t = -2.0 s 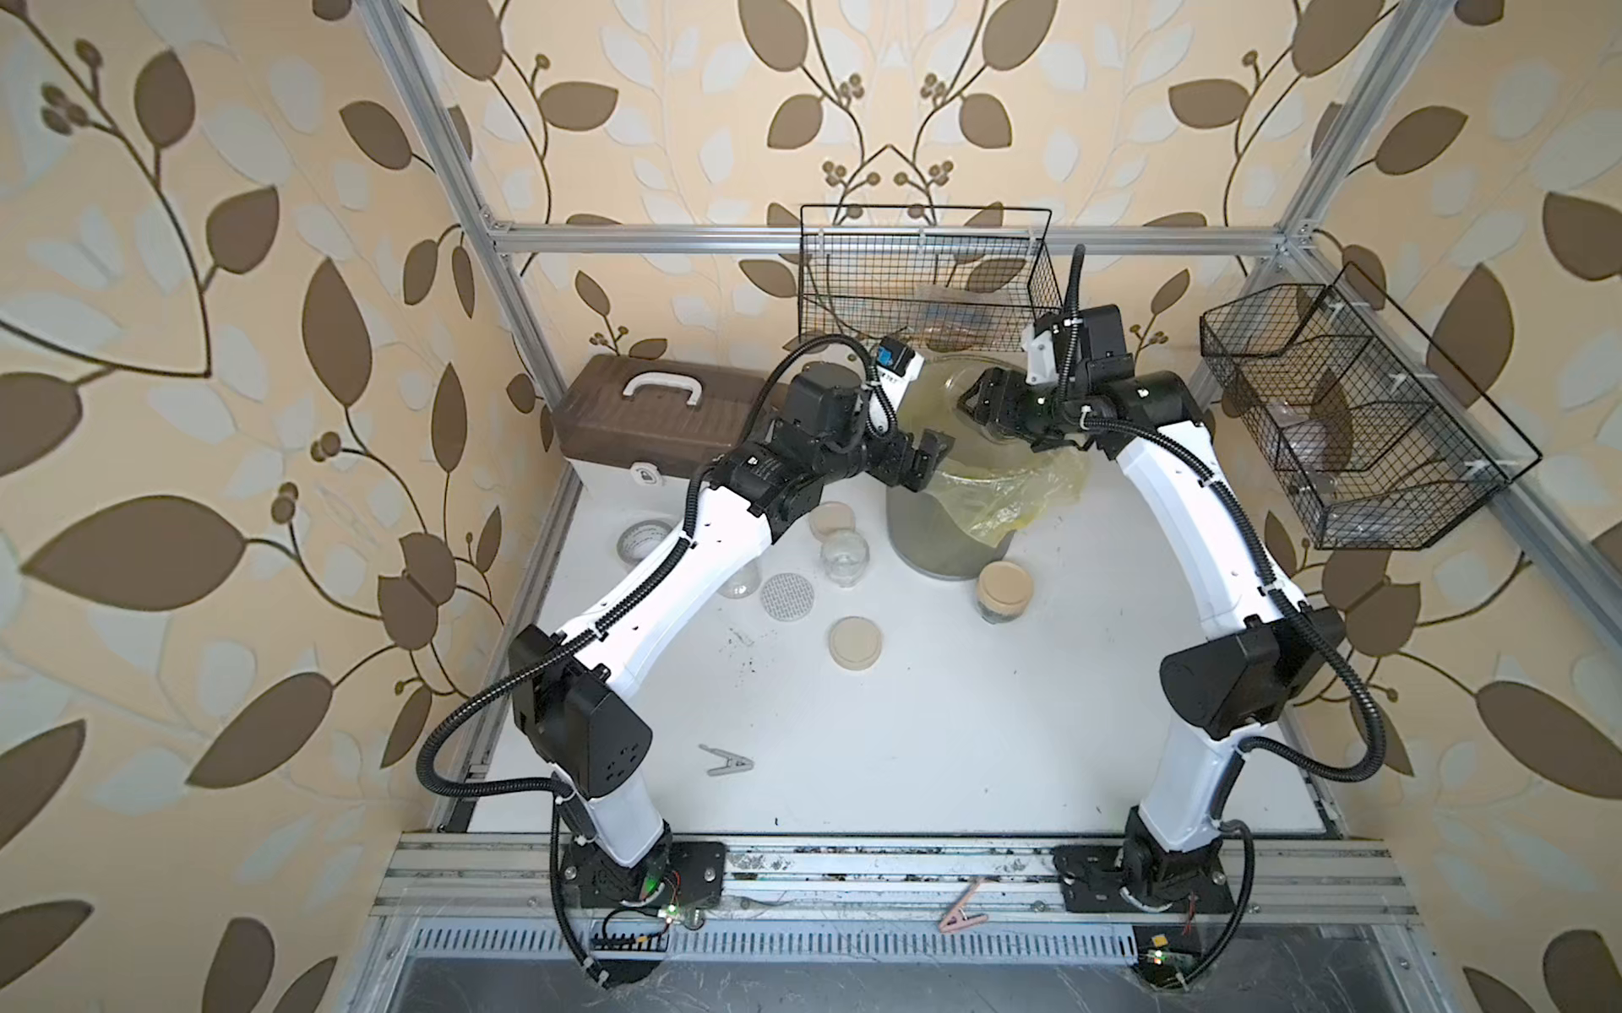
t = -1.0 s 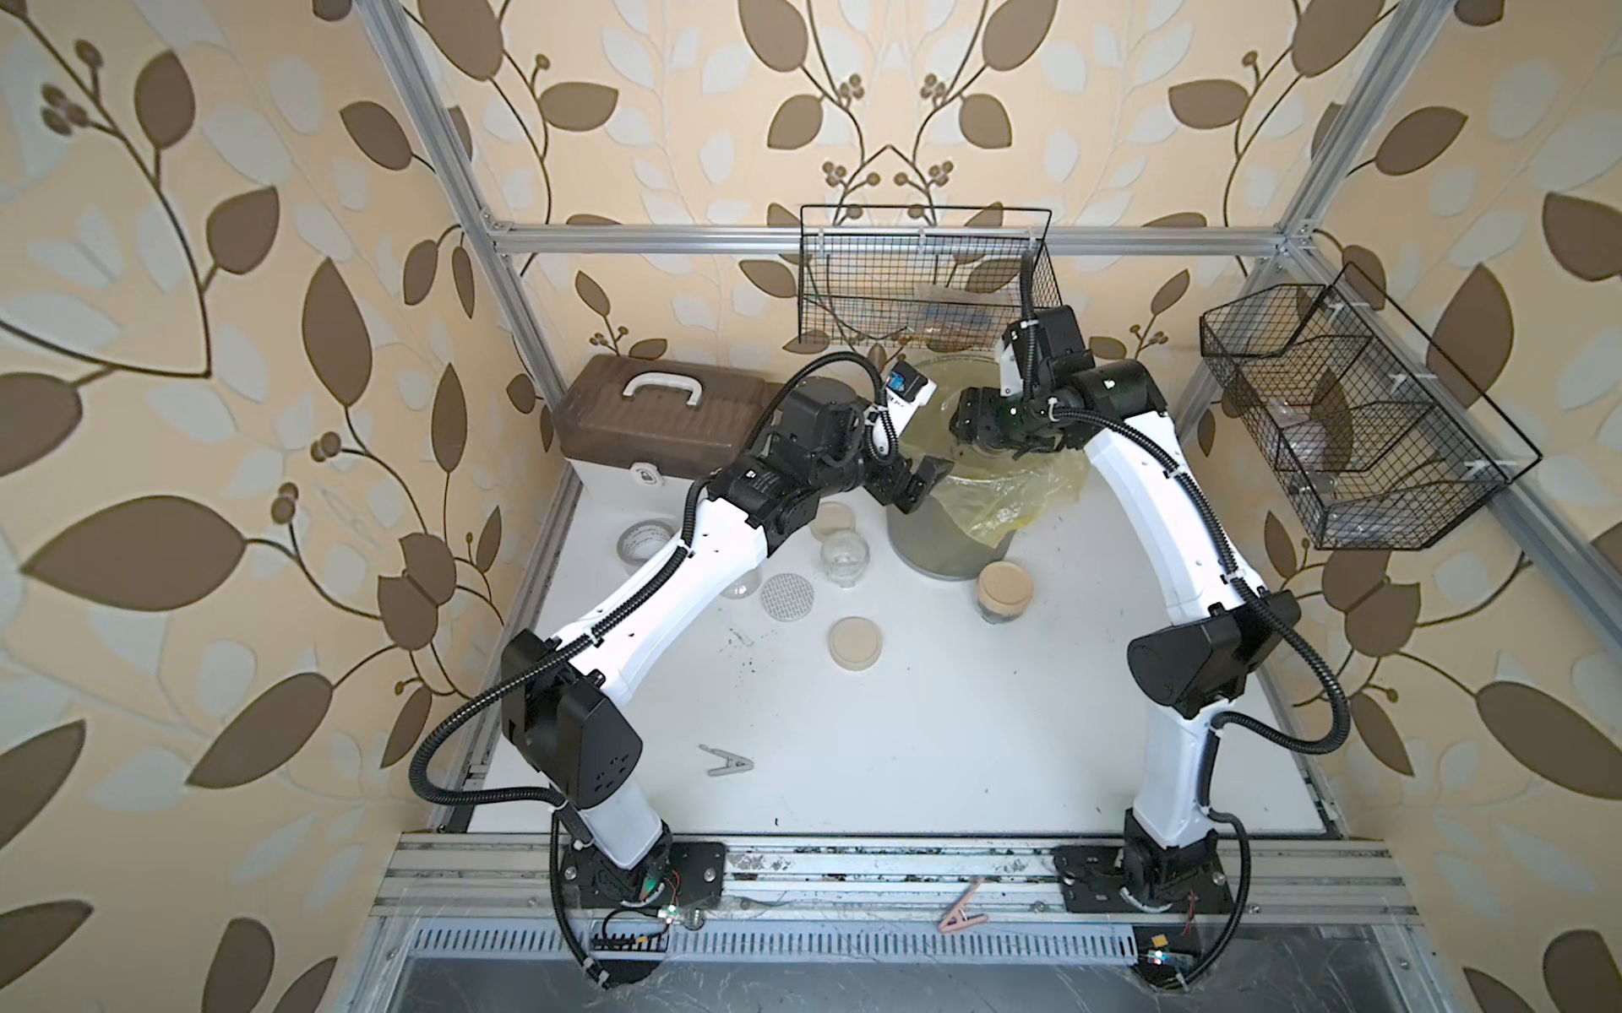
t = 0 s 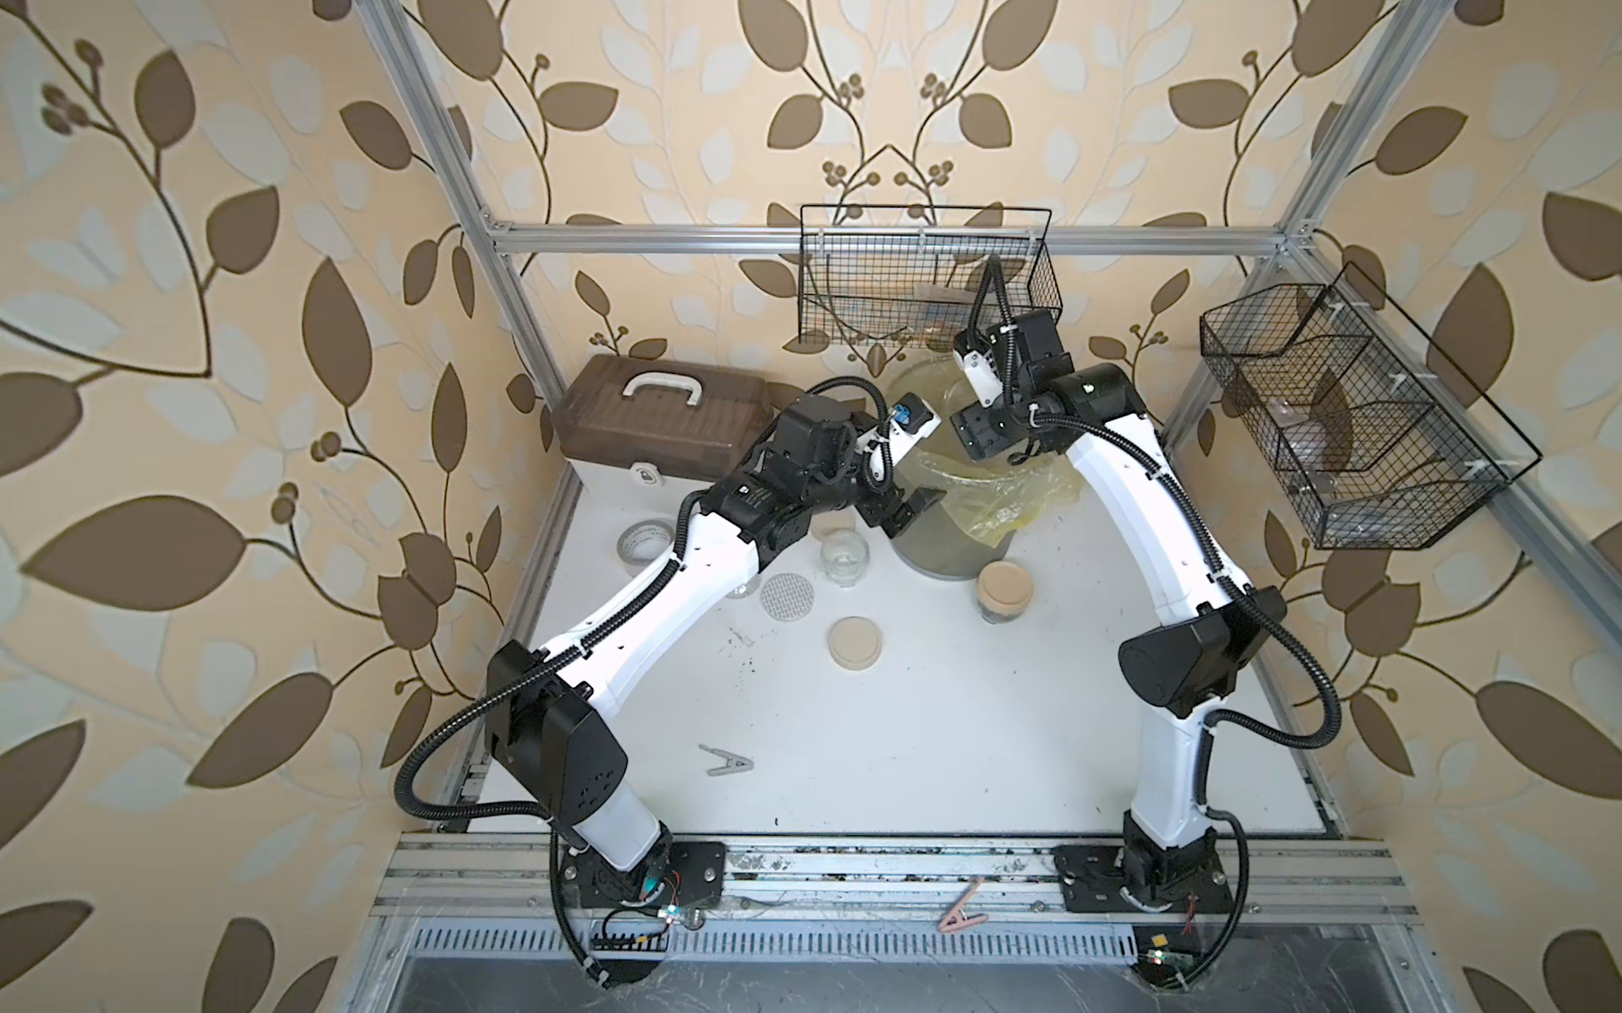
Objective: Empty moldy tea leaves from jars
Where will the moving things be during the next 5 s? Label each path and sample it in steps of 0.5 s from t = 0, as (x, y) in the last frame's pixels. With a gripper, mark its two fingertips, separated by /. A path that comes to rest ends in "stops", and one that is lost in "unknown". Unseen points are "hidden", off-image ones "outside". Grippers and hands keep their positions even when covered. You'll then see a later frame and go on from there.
large clear glass jar: (991, 438) (993, 440) (996, 441) (992, 439) (996, 418) (999, 413) (991, 424) (994, 429) (1003, 427) (1013, 419) (1020, 414)
robot's right gripper: (964, 433)/(1013, 405) (973, 438)/(1013, 398) (990, 450)/(1015, 399) (976, 448)/(1009, 402) (986, 404)/(1033, 410) (961, 403)/(997, 439) (959, 399)/(976, 452) (982, 409)/(980, 464) (998, 405)/(992, 460) (1009, 378)/(1024, 434) (995, 415)/(1044, 440)

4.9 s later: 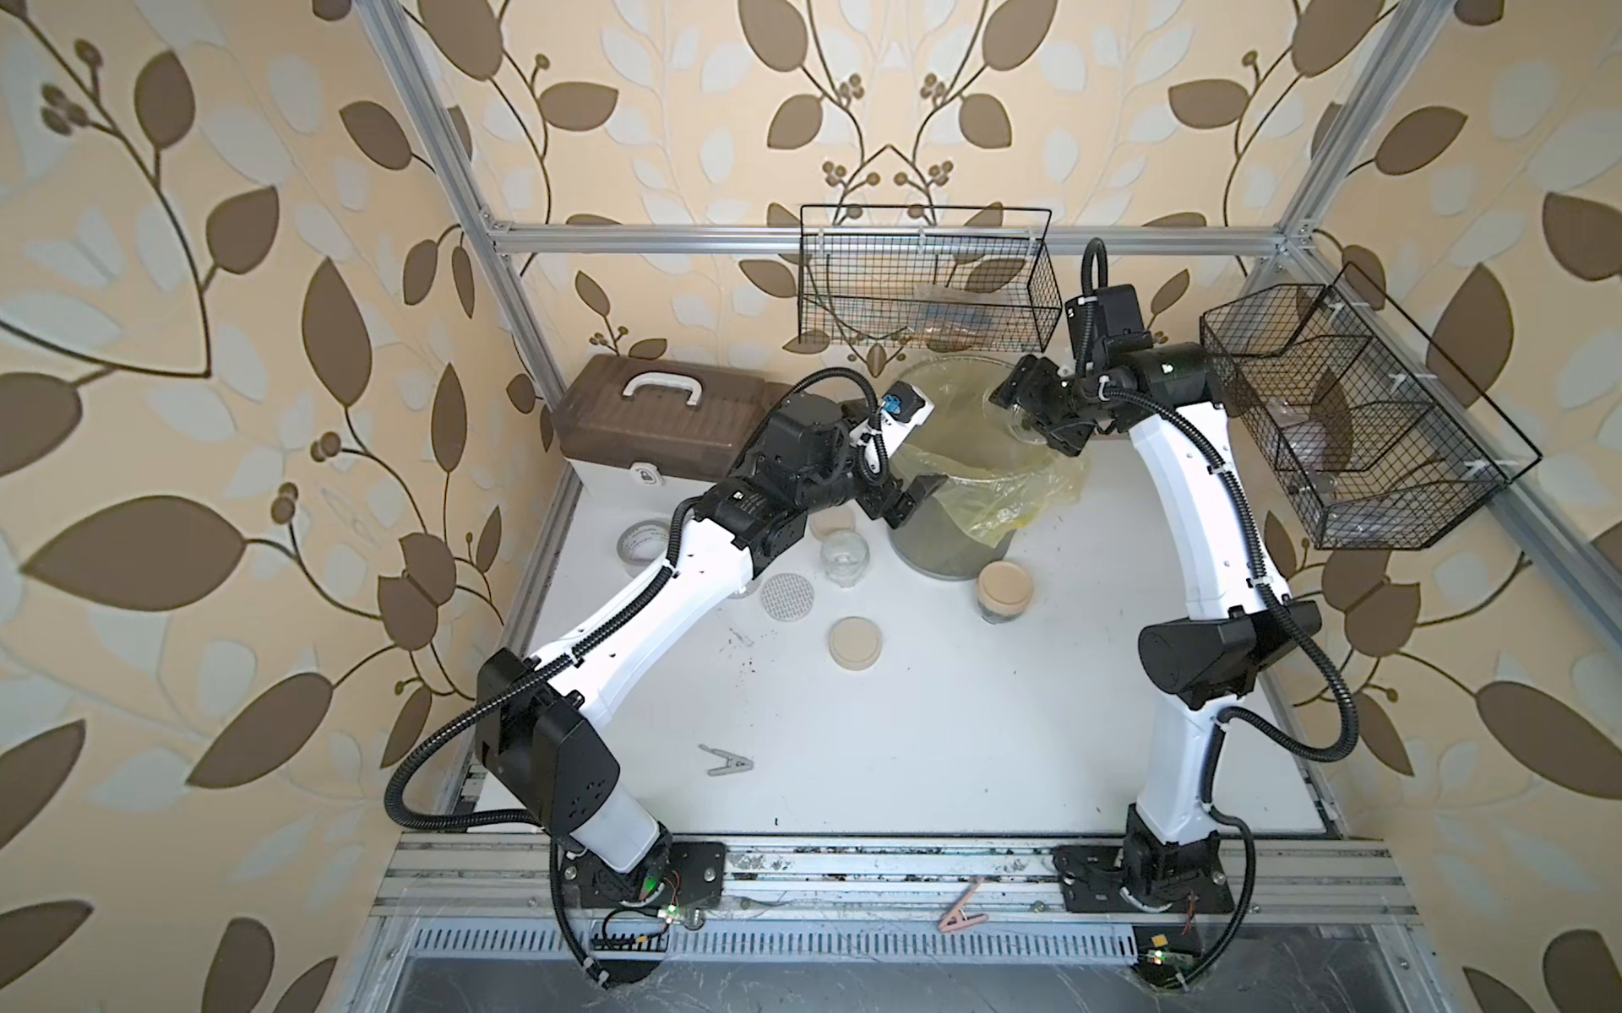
large clear glass jar: (1021, 413) (1014, 418) (1034, 402) (1034, 395) (1020, 403) (1014, 406) (1009, 393) (1002, 373) (991, 370) (996, 387) (966, 418)
robot's left gripper: (896, 424)/(943, 479) (914, 411)/(957, 471) (960, 370)/(988, 434) (974, 342)/(998, 412) (975, 352)/(990, 422) (977, 366)/(985, 428) (971, 355)/(992, 413) (958, 345)/(996, 390) (939, 363)/(992, 399) (917, 373)/(971, 415) (889, 383)/(938, 443)
robot's right gripper: (997, 398)/(1041, 432) (988, 414)/(1038, 426) (1011, 373)/(1048, 401) (986, 368)/(1016, 404) (973, 377)/(1002, 415) (968, 385)/(998, 425) (973, 361)/(1003, 400) (974, 324)/(1008, 360) (966, 323)/(1008, 350) (977, 344)/(1033, 350) (945, 384)/(998, 351)

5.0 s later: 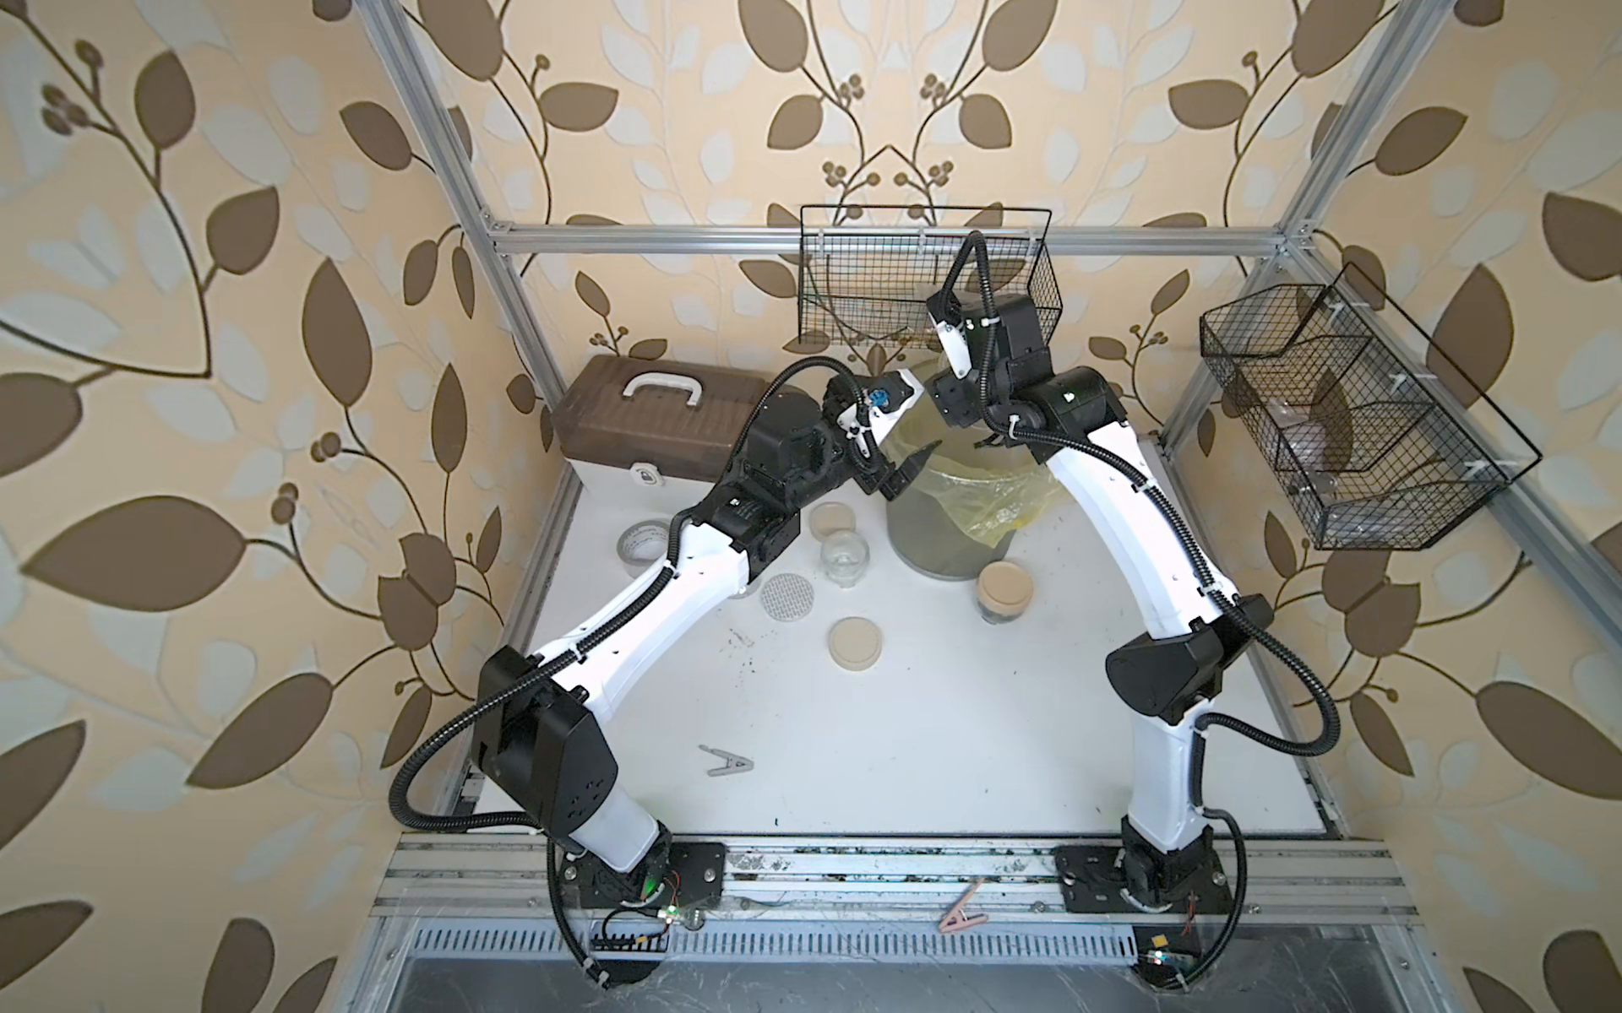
large clear glass jar: (966, 418) (981, 405) (991, 377) (981, 360) (973, 345) (971, 341) (1001, 338) (934, 361) hidden hidden (796, 615)
robot's left gripper: (889, 383)/(938, 443) (889, 386)/(937, 447) (926, 381)/(967, 446) (953, 305)/(997, 371) (960, 298)/(1002, 366) (968, 304)/(1002, 364) (988, 324)/(1028, 371) (898, 365)/(960, 365) (786, 501)/(850, 478) (754, 618)/(808, 590) (774, 644)/(823, 618)
robot's right gripper: (945, 384)/(998, 351) (959, 364)/(1014, 366) (988, 332)/(1029, 361) (1004, 279)/(1028, 319) (977, 290)/(989, 333) (972, 288)/(980, 332) (1028, 288)/(1042, 341) (1126, 254)/(1170, 289) (1046, 332)/(1113, 346) (1048, 387)/(1112, 396) (1051, 399)/(1117, 408)

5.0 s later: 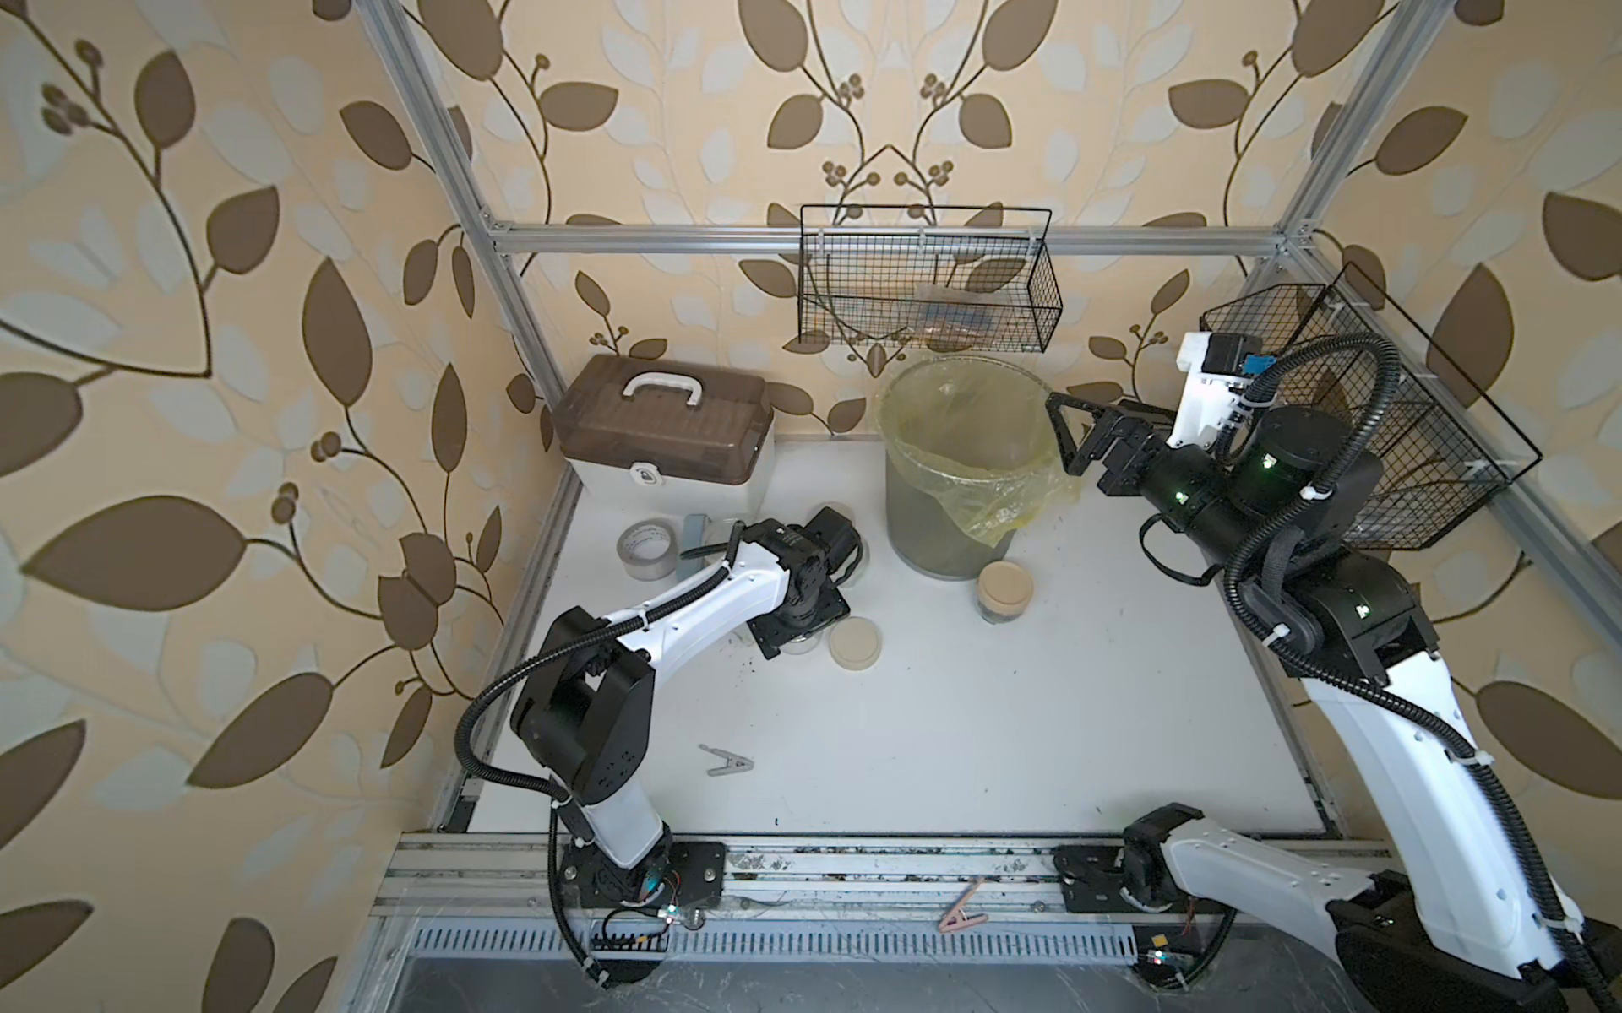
robot's left gripper: (774, 644)/(823, 618) (778, 652)/(828, 632) (773, 649)/(833, 627) (768, 575)/(833, 546) (894, 549)/(969, 539) (966, 591)/(1036, 605) (977, 591)/(1041, 609) (978, 588)/(1035, 605) (990, 599)/(1024, 610) (986, 567)/(1048, 584) (990, 554)/(1048, 574)
robot's right gripper: (1051, 399)/(1117, 408) (1059, 411)/(1126, 420) (1058, 412)/(1126, 420) (1063, 423)/(1129, 434) (1098, 542)/(1162, 570) (1107, 624)/(1174, 655) (1095, 634)/(1162, 660) (1091, 631)/(1158, 657) (1089, 631)/(1156, 656) (1088, 618)/(1156, 641) (1090, 610)/(1158, 634)

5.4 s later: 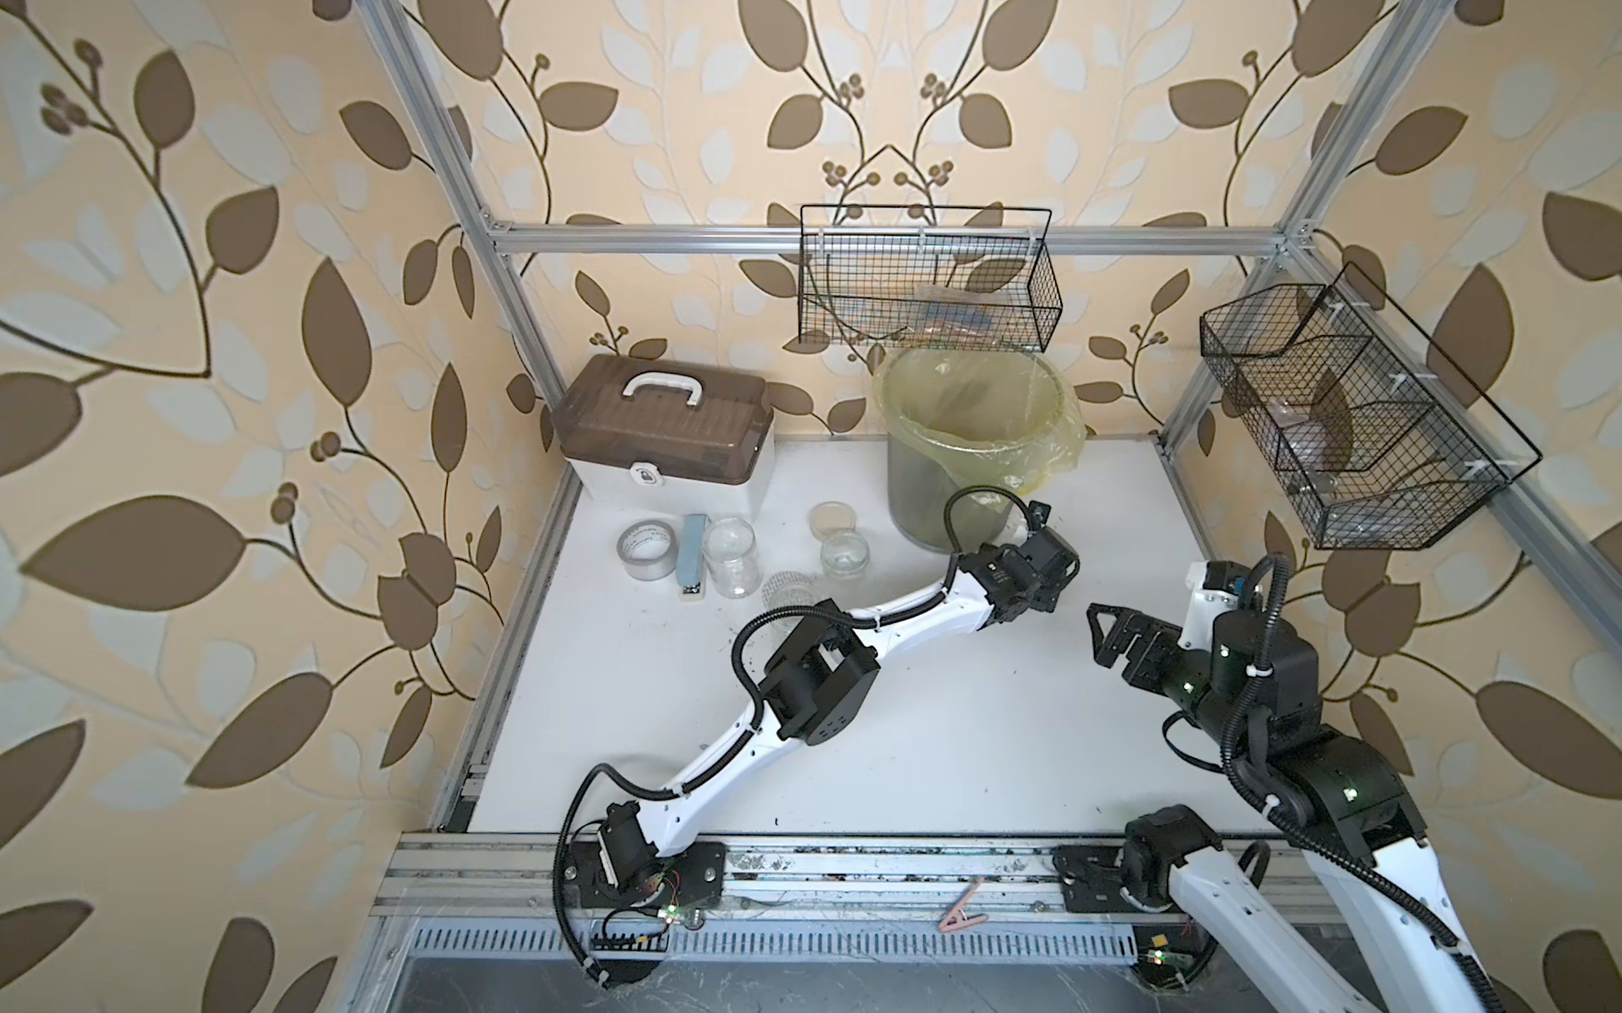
tea jar with beige lid: hidden hidden hidden (1062, 489) (1054, 485) (1056, 485) (1052, 484) (1025, 472) (1042, 464) stops
robot's left gripper: (995, 559)/(1044, 575) (995, 562)/(1045, 578) (1006, 546)/(1061, 561) (1029, 471)/(1095, 485) (1012, 461)/(1077, 466) (1028, 465)/(1090, 465) (1024, 459)/(1083, 452) (989, 459)/(1040, 426) (987, 412)/(1053, 396) (997, 391)/(1054, 404) (1016, 429)/(1065, 445)
robot's right gripper: (1091, 610)/(1159, 633) (1092, 609)/(1160, 633) (1094, 582)/(1158, 596) (1080, 573)/(1160, 536) (1026, 541)/(1095, 478) (1011, 513)/(1067, 452) (1010, 502)/(1062, 447) (983, 487)/(1036, 433) (1006, 475)/(1065, 423) (1034, 476)/(1089, 418) (1009, 507)/(1052, 440)

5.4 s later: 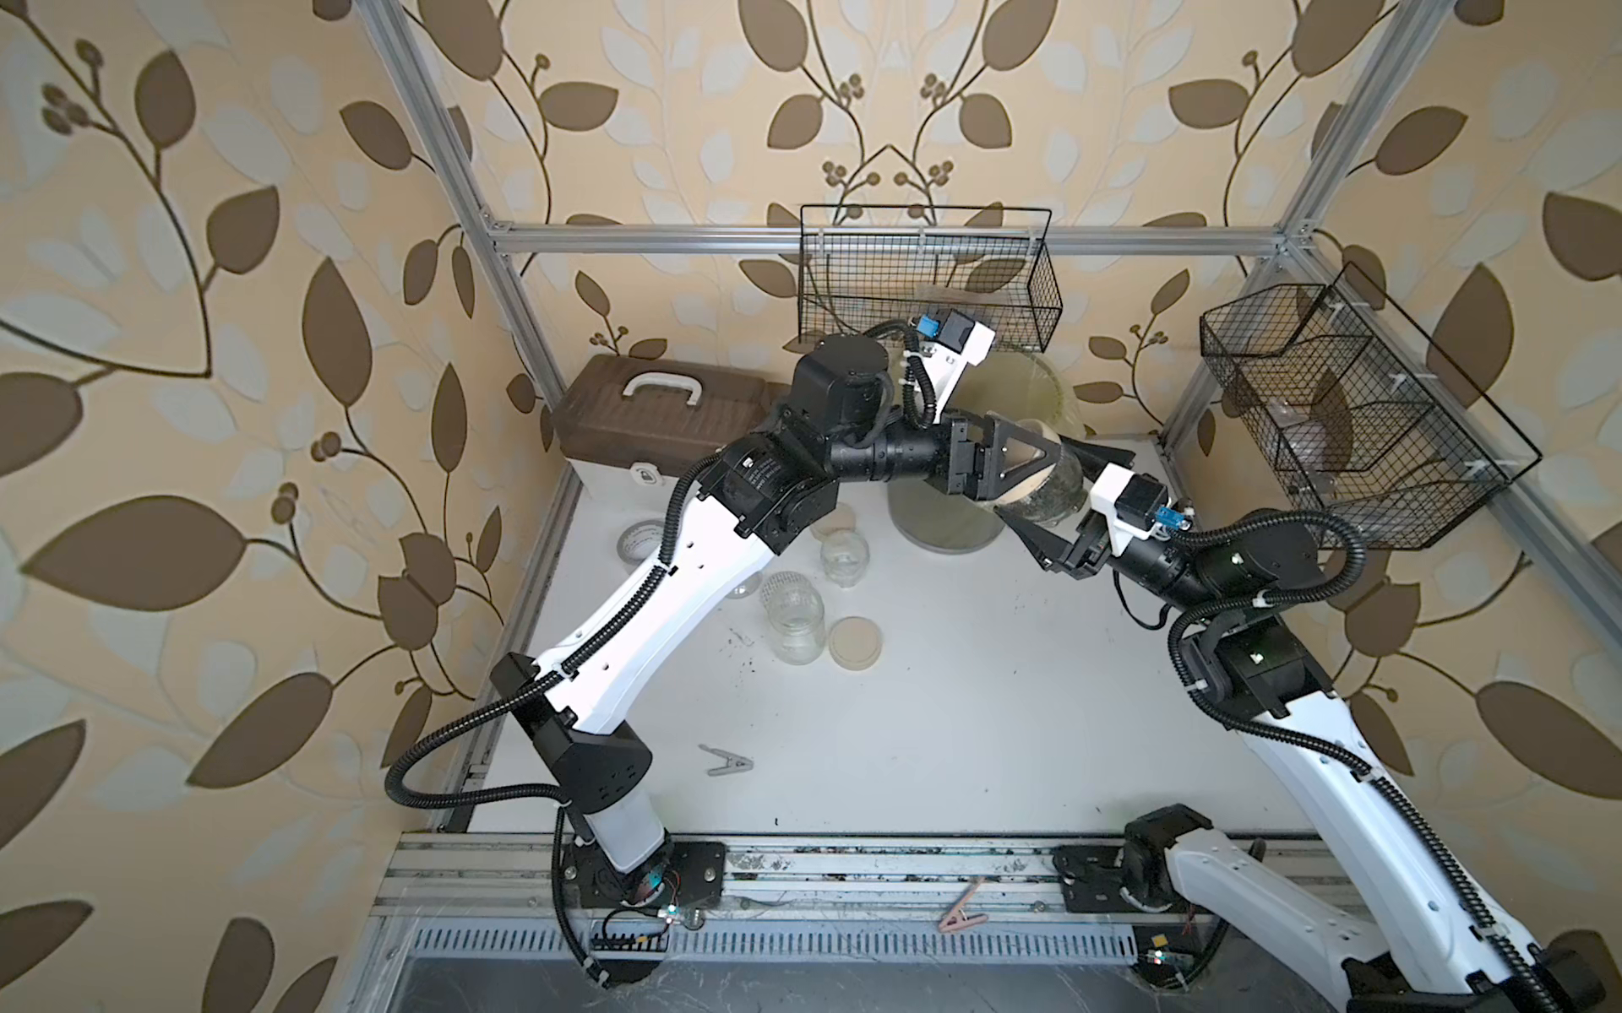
tea jar with beige lid: (1042, 476) (1032, 472) (1021, 469) (1020, 460) (1043, 451) (1069, 443) (1057, 452) stops
robot's left gripper: (1007, 434)/(1056, 452) (999, 440)/(1047, 455) (978, 435)/(1032, 416) (969, 436)/(1019, 401) (973, 396)/(1036, 367) (1010, 396)/(1066, 423) (1018, 414)/(1065, 445) (1012, 423)/(1061, 457) (1010, 426)/(1058, 460) (1013, 427)/(1056, 452) (984, 422)/(1039, 401)
robot's right gripper: (998, 504)/(1042, 441) (991, 504)/(1035, 443) (986, 484)/(1037, 428) (984, 477)/(1035, 423) (1000, 462)/(1057, 412) (1025, 464)/(1079, 409) (1016, 484)/(1062, 421) (1008, 488)/(1052, 426) (1006, 489)/(1050, 427) (1007, 486)/(1052, 424) (1000, 463)/(1053, 410)

